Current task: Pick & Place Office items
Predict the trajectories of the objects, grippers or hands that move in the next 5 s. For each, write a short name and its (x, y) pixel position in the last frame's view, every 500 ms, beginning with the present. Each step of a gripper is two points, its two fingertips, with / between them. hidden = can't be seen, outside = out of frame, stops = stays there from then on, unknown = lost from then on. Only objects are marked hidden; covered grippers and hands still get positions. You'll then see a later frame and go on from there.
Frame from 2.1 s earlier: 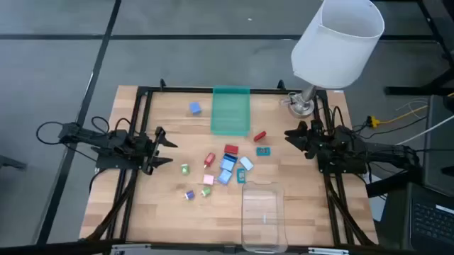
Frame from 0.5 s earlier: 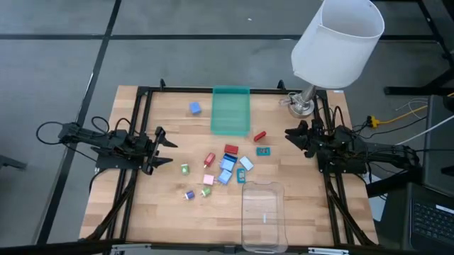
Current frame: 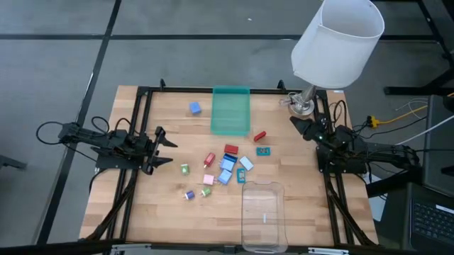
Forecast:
robot's left gripper: (178, 147)/(174, 159) (178, 135)/(178, 148) (160, 110)/(157, 115) (154, 102)/(151, 105) (154, 104)/(151, 109) (154, 104)/(151, 109) (154, 104)/(151, 109) (160, 108)/(158, 113) (167, 113)/(166, 117) stops
robot's right gripper: (290, 117)/(290, 116) (297, 111)/(293, 113) (294, 99)/(291, 97) (279, 86)/(281, 81) (279, 87)/(281, 82) (278, 89)/(279, 84) (278, 90)/(279, 85) (269, 101)/(271, 96) (267, 109)/(269, 105) (268, 109)/(269, 105) (267, 113)/(268, 106)

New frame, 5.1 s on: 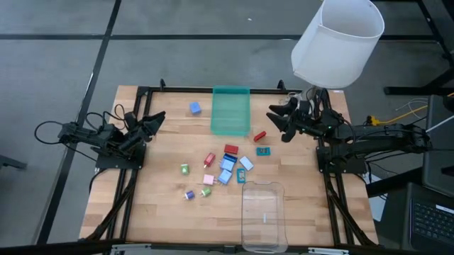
robot's left gripper: (166, 112)/(166, 116) (166, 112)/(166, 116) (166, 112)/(166, 116) (166, 112)/(166, 116) (166, 112)/(166, 116) (166, 112)/(166, 116) (162, 108)/(161, 108) (159, 106)/(159, 106) (158, 105)/(157, 104) (168, 110)/(169, 114) (170, 115)/(176, 126)
robot's right gripper: (266, 113)/(268, 106) (266, 114)/(268, 106) (266, 114)/(268, 106) (266, 113)/(269, 105) (266, 112)/(269, 104) (267, 111)/(269, 103) (268, 107)/(270, 103) (269, 106)/(270, 102) (268, 108)/(269, 104) (266, 111)/(266, 108) (246, 114)/(250, 109)

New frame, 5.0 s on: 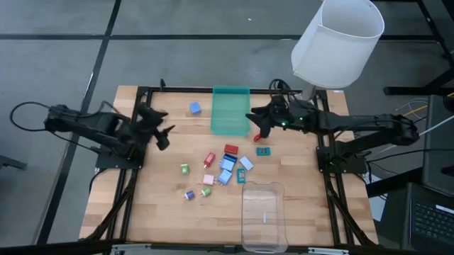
red plug adapter: (209, 159) (209, 159) (209, 159) (209, 159) (209, 159) (209, 159) (209, 159) hidden hidden (224, 115) (224, 105)
robot's left gripper: (170, 115)/(176, 126) (190, 137)/(194, 146) (204, 142)/(212, 147) (210, 148)/(219, 154) (207, 152)/(216, 159) (208, 156)/(216, 163) (207, 159)/(213, 163) (210, 156)/(214, 159) (221, 136)/(224, 139) (229, 113)/(232, 117) (226, 107)/(228, 109)
robot's right gripper: (246, 114)/(250, 109) (245, 114)/(248, 109) (244, 115)/(247, 109) (245, 115)/(247, 108) (245, 114)/(247, 108) (245, 114)/(247, 108) (245, 114)/(247, 108) (245, 115)/(247, 108) (246, 111)/(246, 104) (246, 109)/(246, 103) (247, 105)/(247, 99)

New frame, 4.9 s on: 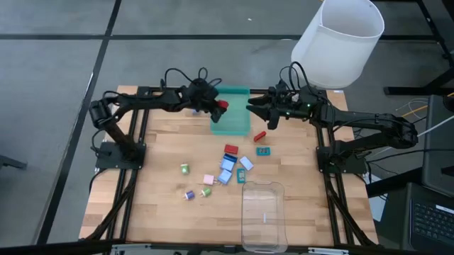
red plug adapter: (222, 104) (232, 110) (232, 122) stops
pink plug adapter: (209, 180) (209, 180) (209, 180) (209, 180) (209, 180) hidden hidden hidden hidden (227, 175) (228, 175)
light blue plug adapter: (225, 177) (225, 177) (225, 177) (225, 177) (225, 177) (225, 177) (225, 177) (225, 177) (225, 177) (238, 177) (242, 177)
teal rectangular piece: (240, 176) (240, 176) (240, 176) (240, 176) (240, 176) (240, 176) (240, 176) (240, 176) (240, 176) (251, 177) (255, 177)
robot's left gripper: (225, 107)/(227, 109) (235, 112)/(237, 114) (232, 107)/(237, 113) (194, 102)/(196, 115) (198, 130)/(201, 141) (209, 167)/(210, 180) (209, 170)/(210, 183) (209, 171)/(209, 185) (207, 172)/(208, 185) (215, 175)/(215, 176) (222, 174)/(223, 176)

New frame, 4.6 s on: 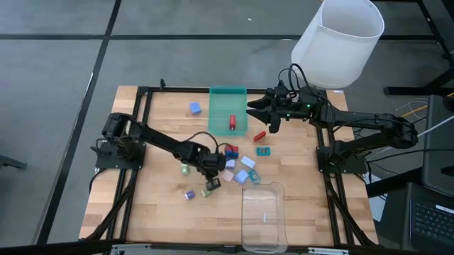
pink plug adapter: (227, 175) (228, 175) (228, 176) (229, 176) hidden hidden hidden (230, 140) (221, 110) (216, 103) (223, 109)
robot's left gripper: (218, 174)/(218, 174) (223, 174)/(223, 179) (232, 164)/(228, 178) (236, 171)/(230, 183) (231, 178)/(227, 188) (229, 182)/(228, 190) (242, 167)/(242, 175) (232, 138)/(234, 145) (222, 107)/(225, 114) (216, 99)/(219, 105) (225, 108)/(228, 113)
robot's right gripper: (247, 111)/(246, 104) (247, 110)/(246, 104) (247, 109)/(246, 103) (247, 109)/(246, 103) (247, 109)/(247, 102) (247, 108)/(247, 101) (253, 106)/(251, 99) (283, 104)/(282, 95) (290, 102)/(291, 95) (292, 105)/(293, 100) (293, 102)/(293, 98)

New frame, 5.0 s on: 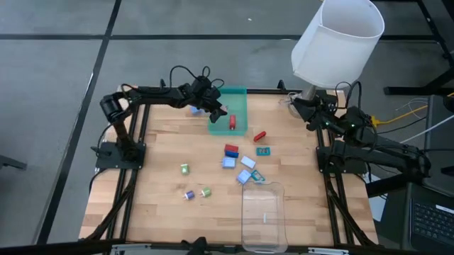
robot's left gripper: (225, 108)/(228, 113) (224, 106)/(229, 114) (208, 98)/(210, 110) (208, 124)/(206, 136) (225, 151)/(227, 162) (227, 162)/(229, 174) (226, 158)/(227, 170) (228, 155)/(230, 168) (228, 158)/(229, 171) (228, 158)/(231, 166) (230, 170)/(231, 174)
robot's right gripper: (293, 102)/(293, 98) (293, 102)/(293, 99) (295, 100)/(294, 98) (295, 100)/(294, 98) (294, 104)/(292, 102) (293, 111)/(291, 107) (293, 113)/(290, 108) stops

